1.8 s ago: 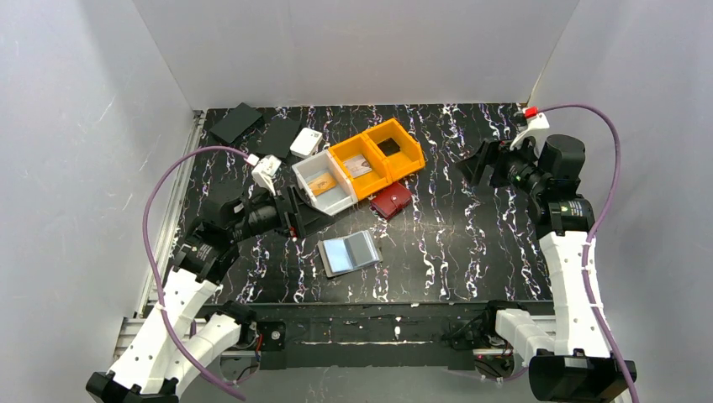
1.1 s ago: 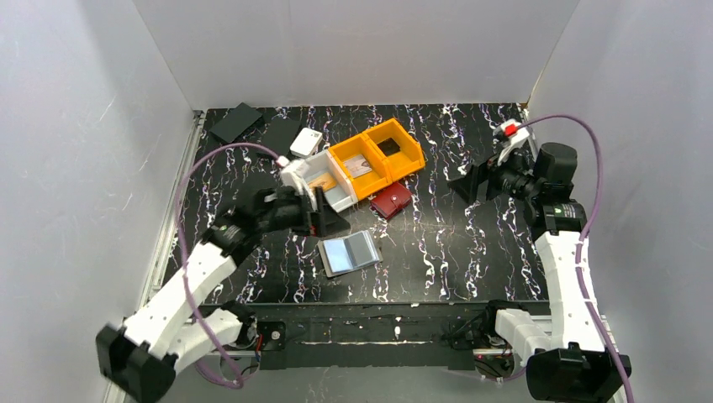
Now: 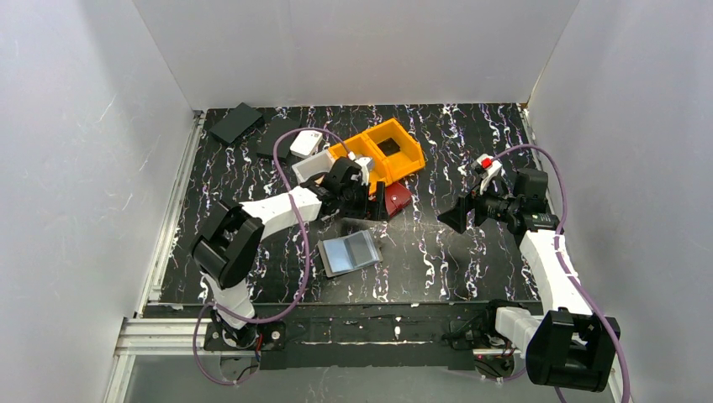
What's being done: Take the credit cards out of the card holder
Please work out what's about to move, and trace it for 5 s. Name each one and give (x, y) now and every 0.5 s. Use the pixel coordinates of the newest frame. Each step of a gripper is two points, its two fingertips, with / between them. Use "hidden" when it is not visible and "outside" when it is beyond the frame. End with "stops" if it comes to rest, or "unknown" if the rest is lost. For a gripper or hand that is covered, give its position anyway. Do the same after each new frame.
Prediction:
red card holder: (391, 200) (391, 200) (396, 199) (401, 206) (408, 232) (409, 239) stops
left gripper: (385, 219)/(384, 190) (390, 204)/(392, 177) (390, 210)/(398, 183) (386, 215)/(390, 198) (394, 246)/(396, 233) (394, 253)/(397, 242) (393, 253)/(395, 242) (391, 254)/(394, 243) (393, 257)/(400, 243) (401, 264)/(415, 243) (409, 271)/(431, 243)
right gripper: (438, 217)/(460, 234) (438, 217)/(460, 234) (438, 217)/(460, 234) (437, 218)/(460, 234) (421, 236)/(437, 248) (417, 240)/(429, 251) (416, 239)/(426, 250) (415, 238)/(423, 248) (429, 237)/(439, 246) (437, 235)/(452, 244) (445, 234)/(464, 243)

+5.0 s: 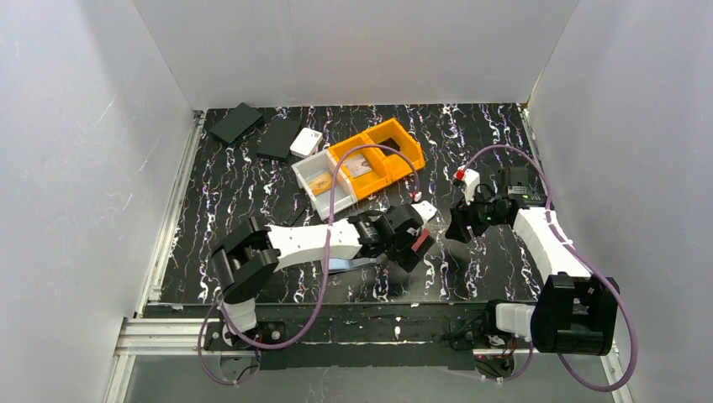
red card holder: (411, 242) (411, 242) (406, 242) (394, 241) (389, 243) (388, 244) (387, 245) (391, 242) (396, 239) stops
left gripper: (410, 271)/(432, 242) (411, 266)/(430, 240) (400, 260)/(412, 237) (383, 253)/(385, 242) (379, 257)/(378, 248) (376, 257)/(374, 248) (374, 257)/(372, 247) (374, 260)/(372, 251) (373, 264)/(371, 255) (371, 262)/(369, 254) (364, 253)/(362, 245)
right gripper: (446, 234)/(465, 243) (446, 233)/(465, 242) (442, 234)/(463, 242) (417, 242)/(438, 246) (391, 237)/(405, 241) (392, 239)/(406, 242) (394, 240)/(407, 244) (396, 238)/(410, 241) (399, 234)/(413, 239) (398, 234)/(412, 238) (392, 237)/(407, 240)

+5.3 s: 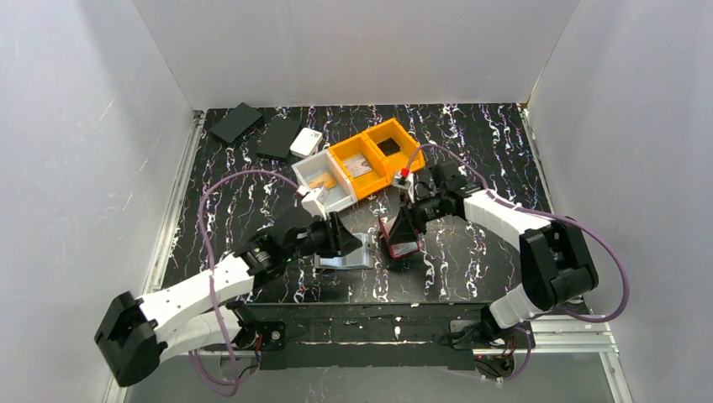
left gripper: (360, 247)/(359, 239) (384, 234)/(382, 226) (390, 232)/(386, 224) (381, 252)/(380, 243) (378, 253)/(377, 245) stops
right gripper: (389, 238)/(403, 242) (403, 226)/(414, 231) (397, 237)/(408, 241) (385, 243)/(396, 248) (396, 230)/(406, 234) (399, 230)/(408, 234) (392, 239)/(401, 242) (383, 244)/(394, 248) (386, 240)/(397, 246) (397, 236)/(407, 238) (404, 229)/(414, 233)

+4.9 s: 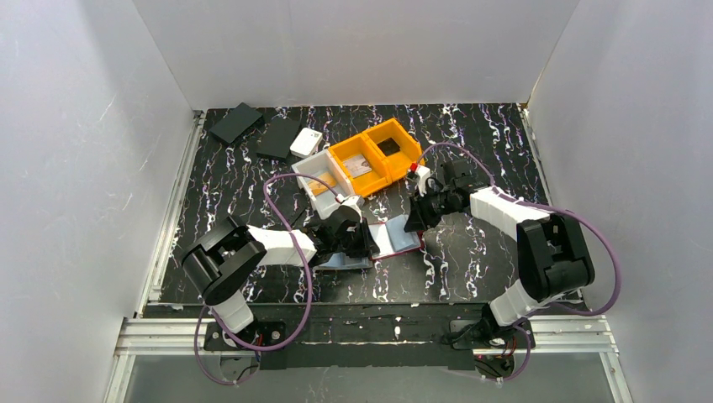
left gripper: (377, 254)/(375, 246) (377, 254)/(375, 246) (377, 254)/(376, 246) (378, 254)/(377, 246) (378, 252)/(376, 244) (378, 249)/(376, 241) (378, 248)/(375, 240) (378, 247)/(375, 239) (377, 246)/(374, 238) (377, 239)/(374, 232) (382, 227)/(378, 219)
right gripper: (404, 229)/(414, 233) (404, 230)/(414, 233) (402, 232)/(413, 235) (393, 239)/(407, 244) (389, 240)/(403, 246) stops

